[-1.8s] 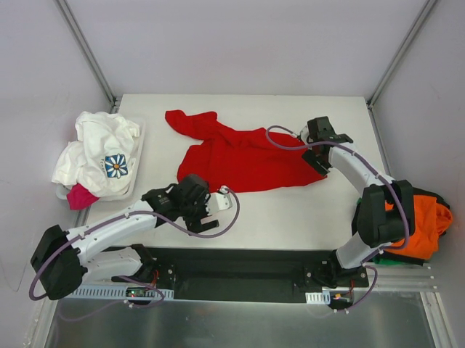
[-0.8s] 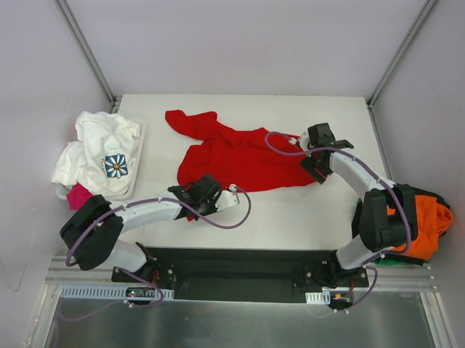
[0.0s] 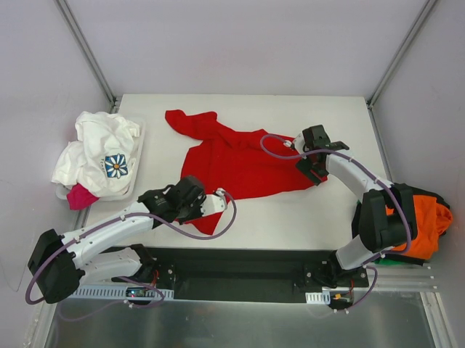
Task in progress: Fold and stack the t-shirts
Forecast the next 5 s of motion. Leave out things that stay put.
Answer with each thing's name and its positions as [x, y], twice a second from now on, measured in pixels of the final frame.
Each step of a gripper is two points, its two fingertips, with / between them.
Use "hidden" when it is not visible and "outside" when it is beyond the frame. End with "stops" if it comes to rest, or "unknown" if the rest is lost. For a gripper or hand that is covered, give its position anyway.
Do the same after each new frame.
red t-shirt: [236, 166] [235, 167] [235, 167] [235, 167] [236, 168] [236, 175] stops
robot's left gripper: [191, 209]/[192, 213] [192, 198]/[196, 215] [192, 154]/[206, 176] [193, 160]/[206, 180] [183, 172]/[195, 192] [176, 179]/[189, 199] [175, 160]/[191, 180] [173, 133]/[194, 150] [161, 134]/[183, 148] [158, 137]/[180, 151] [156, 142]/[178, 156]
robot's right gripper: [320, 179]/[335, 163] [316, 177]/[331, 161] [308, 167]/[323, 148] [305, 172]/[319, 153] [308, 176]/[321, 157] [307, 187]/[320, 168] [298, 172]/[312, 153] [274, 152]/[286, 133] [263, 155]/[273, 136] [261, 159]/[268, 145] [266, 152]/[266, 152]

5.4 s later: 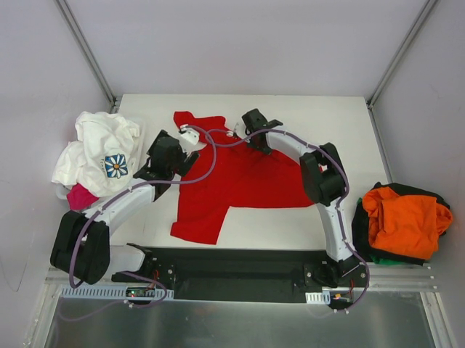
red t-shirt: [238, 175] [243, 174] [247, 172] [249, 171] [249, 170] [248, 171] [248, 171] [248, 171] [249, 171] [252, 170] [253, 169]
robot's left gripper: [160, 146]/[182, 159] [191, 174]/[205, 193] stops
robot's right gripper: [271, 148]/[271, 148] [278, 138]/[278, 138] [290, 136]/[290, 136] [291, 132]/[291, 130] [295, 131]/[297, 126] [289, 137]/[294, 128] [285, 142]/[289, 134] [283, 143]/[283, 143] [287, 141]/[287, 141] [304, 129]/[304, 129] [309, 122]/[309, 122]

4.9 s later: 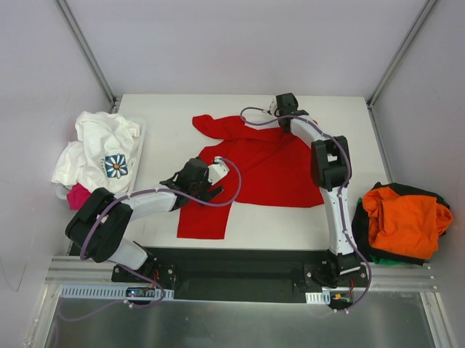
robot's left gripper: [191, 174]/[206, 193] [191, 174]/[206, 193] [190, 173]/[205, 192] [188, 135]/[206, 153] [197, 119]/[213, 134] [202, 117]/[217, 132] [209, 122]/[222, 138] [215, 132]/[221, 141] [217, 139]/[217, 139] [213, 121]/[213, 121] [209, 101]/[209, 101]
robot's right gripper: [308, 122]/[308, 122] [321, 113]/[321, 113] [319, 124]/[326, 111] [312, 126]/[325, 112] [305, 158]/[321, 144] [308, 167]/[325, 153] [303, 172]/[319, 157] [303, 172]/[319, 157] [301, 173]/[316, 158] [299, 175]/[313, 160] [298, 177]/[312, 162]

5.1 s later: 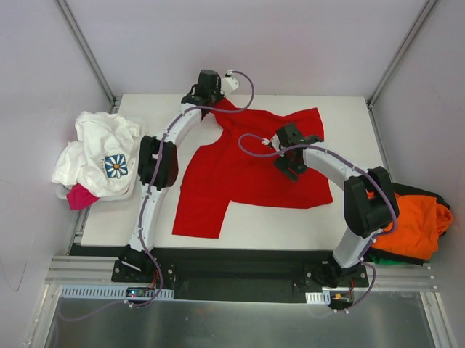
red t-shirt: [254, 166] [252, 165] [252, 165] [252, 165] [252, 165] [252, 164] [250, 164] [247, 164] [244, 164] [241, 162] [239, 160]
robot's left gripper: [208, 97]/[208, 97] [200, 91]/[207, 101] [204, 119]/[212, 133] [214, 117]/[224, 129] [216, 123]/[225, 134] [217, 125]/[225, 136] [211, 125]/[219, 136] [191, 133]/[199, 144] [179, 138]/[188, 148] [168, 122]/[178, 132] [164, 114]/[175, 124]

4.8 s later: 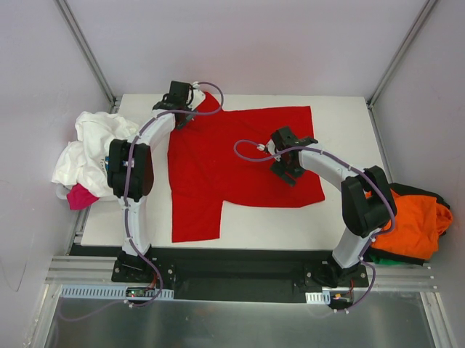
robot's left gripper: [164, 111]/[175, 122] [164, 122]/[174, 134] [158, 125]/[174, 142] [172, 159]/[187, 181] [177, 197]/[185, 222] [175, 217]/[182, 241] [179, 222]/[185, 246] [181, 225]/[186, 242] [184, 232]/[185, 234] stops
robot's right gripper: [295, 182]/[308, 166] [296, 182]/[308, 167] [298, 188]/[311, 172] [307, 196]/[319, 179] [316, 204]/[325, 186] [315, 203]/[324, 186] [315, 203]/[324, 186] [316, 205]/[325, 187] [316, 206]/[325, 189] [314, 211]/[322, 195] [314, 208]/[319, 197]

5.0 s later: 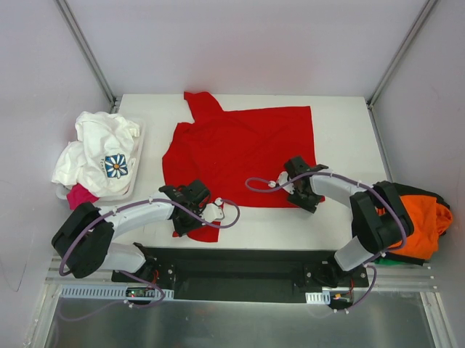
red t-shirt: [238, 161] [238, 160] [239, 161] [241, 164] [244, 167] [246, 163] [246, 158] [246, 156] [246, 154] stops
robot's left gripper: [185, 232]/[185, 232] [185, 232]/[185, 232] [188, 213]/[188, 214] [186, 209]/[186, 209] [180, 214]/[180, 214] [183, 185]/[183, 186] [178, 171]/[178, 172] [184, 163]/[185, 163] [186, 152]/[186, 152] [184, 147]/[184, 147] [184, 148]/[184, 148]
robot's right gripper: [314, 209]/[319, 197] [314, 200]/[314, 200] [314, 199]/[314, 199] [317, 204]/[317, 204] [321, 212]/[321, 212] [320, 206]/[320, 206] [320, 191]/[320, 191] [317, 186]/[317, 186] [317, 186]/[317, 186] [317, 180]/[317, 180] [316, 172]/[316, 172]

